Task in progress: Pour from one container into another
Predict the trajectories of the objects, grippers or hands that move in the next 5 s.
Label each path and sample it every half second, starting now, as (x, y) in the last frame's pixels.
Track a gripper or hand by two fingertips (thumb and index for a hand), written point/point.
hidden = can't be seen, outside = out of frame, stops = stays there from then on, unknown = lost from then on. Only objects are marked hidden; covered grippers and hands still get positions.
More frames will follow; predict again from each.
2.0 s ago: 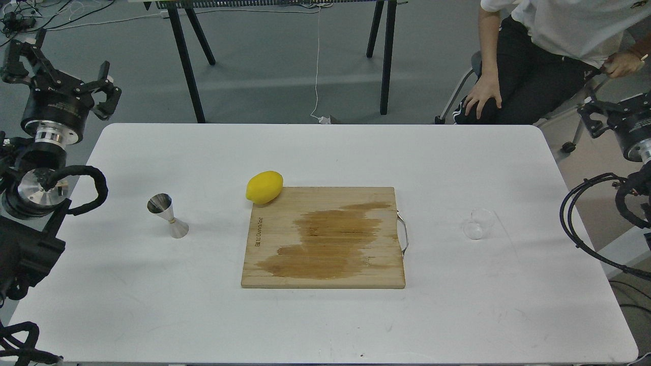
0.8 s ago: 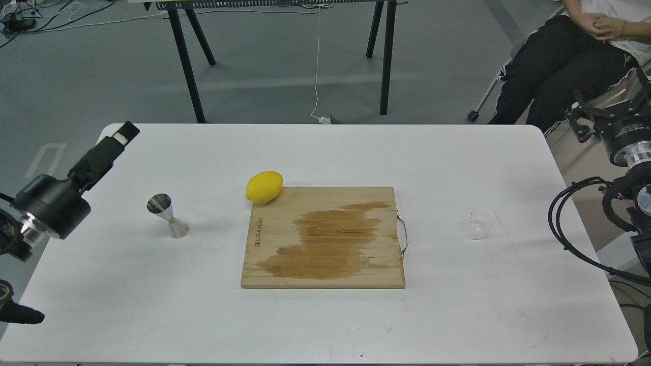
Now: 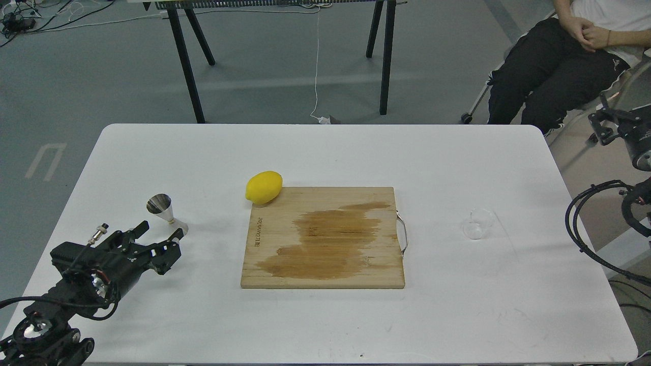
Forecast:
steel jigger: (168, 216) (168, 216) (166, 193) (258, 154) (338, 198) (331, 208) (325, 210) stops
robot's left gripper: (175, 232)/(143, 225) (181, 215)/(170, 213) (174, 194)/(171, 193) (260, 151)/(257, 150) (344, 197)/(342, 195) (335, 210)/(329, 205) (334, 211)/(323, 201) (334, 213)/(311, 195) (338, 218)/(313, 198) (342, 225)/(318, 205) (319, 219)/(294, 199)
robot's right gripper: outside/(603, 97) outside/(604, 96) outside/(609, 96) outside/(621, 105) outside/(623, 109) stops

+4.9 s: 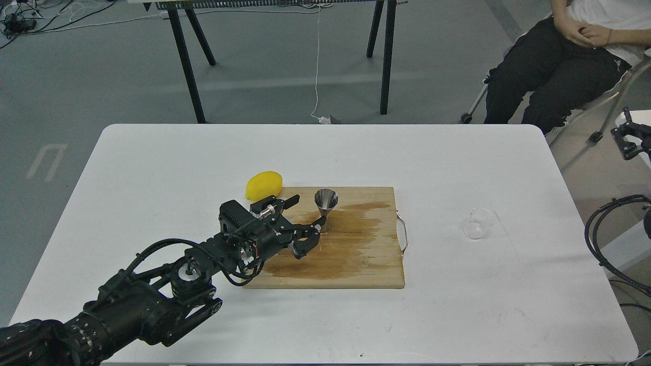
robot's left gripper: (319, 219)/(294, 199) (313, 226)/(288, 206) (281, 226)/(256, 206) (217, 156)/(186, 138) outside/(149, 28) (106, 4)/(154, 42) (104, 7)/(154, 43) (102, 8)/(152, 44) (99, 11)/(148, 47) (95, 8)/(145, 44) (95, 7)/(146, 43)
robot's right gripper: outside/(627, 112) outside/(628, 112) outside/(628, 115) outside/(636, 122) outside (627, 151)/(573, 163) (539, 199)/(496, 210) (514, 225)/(475, 233) (494, 222)/(463, 228) (482, 219)/(467, 222) (473, 219)/(460, 223)

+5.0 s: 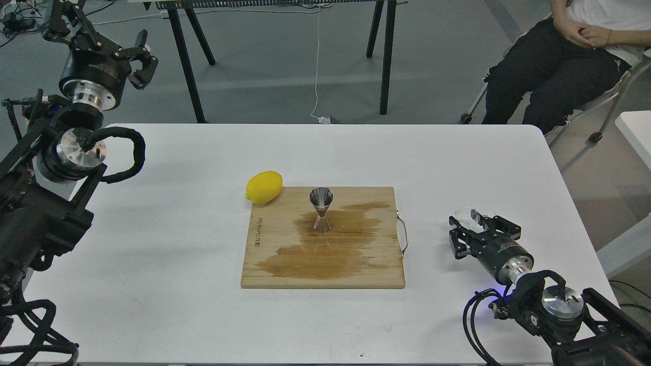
small clear glass beaker: (467, 221) (420, 150) (361, 156) (336, 174) (326, 180) (325, 178) (325, 175) (322, 174) (316, 175) (341, 149) (398, 139)
robot's left gripper: (95, 7)/(146, 43) (92, 6)/(142, 43) (90, 7)/(141, 44) (90, 8)/(141, 44) (89, 7)/(140, 43) (88, 7)/(139, 43) (88, 7)/(139, 43) (87, 7)/(139, 43) (86, 6)/(138, 43) (80, 6)/(132, 42) (79, 3)/(132, 39)
robot's right gripper: (472, 218)/(459, 222) (419, 142)/(408, 154) (351, 146)/(347, 162) (334, 163)/(333, 178) (321, 171)/(322, 186) (322, 168)/(324, 181) (320, 170)/(325, 182) (316, 173)/(323, 183) (303, 180)/(313, 184) (310, 180)/(321, 181) (414, 110)/(416, 122)

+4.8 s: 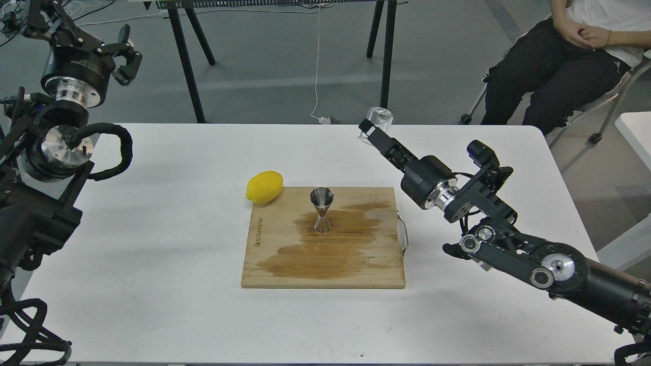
small clear glass beaker: (375, 125) (436, 162) (497, 199) (497, 219) (499, 224) (499, 224) (500, 225) (502, 221) (499, 224) (494, 230) (494, 230)
hand on the left: (591, 25)/(591, 46) (590, 26)/(590, 46) (590, 26)/(589, 47) (587, 27)/(586, 48) (578, 30)/(578, 50) (570, 32)/(570, 53) stops
hand on the right: (582, 28)/(581, 37) (581, 29)/(580, 37) (580, 29)/(579, 38) (577, 30)/(576, 39) (570, 33)/(569, 41) (563, 35)/(561, 43) stops
robot's left gripper: (75, 2)/(128, 38) (81, 10)/(133, 45) (96, 2)/(148, 39) (96, 4)/(148, 41) (97, 3)/(149, 39) (98, 0)/(150, 37) outside/(151, 37) outside/(150, 36) outside/(149, 37) outside/(148, 36) outside/(142, 35)
robot's right gripper: (366, 129)/(373, 135) (491, 120)/(482, 136) (514, 188)/(497, 195) (500, 214)/(479, 219) (511, 220)/(483, 227) (513, 221)/(481, 228) (517, 220)/(480, 228) (519, 210)/(480, 218) (510, 211)/(479, 216) (514, 205)/(475, 213) (547, 100)/(500, 120)

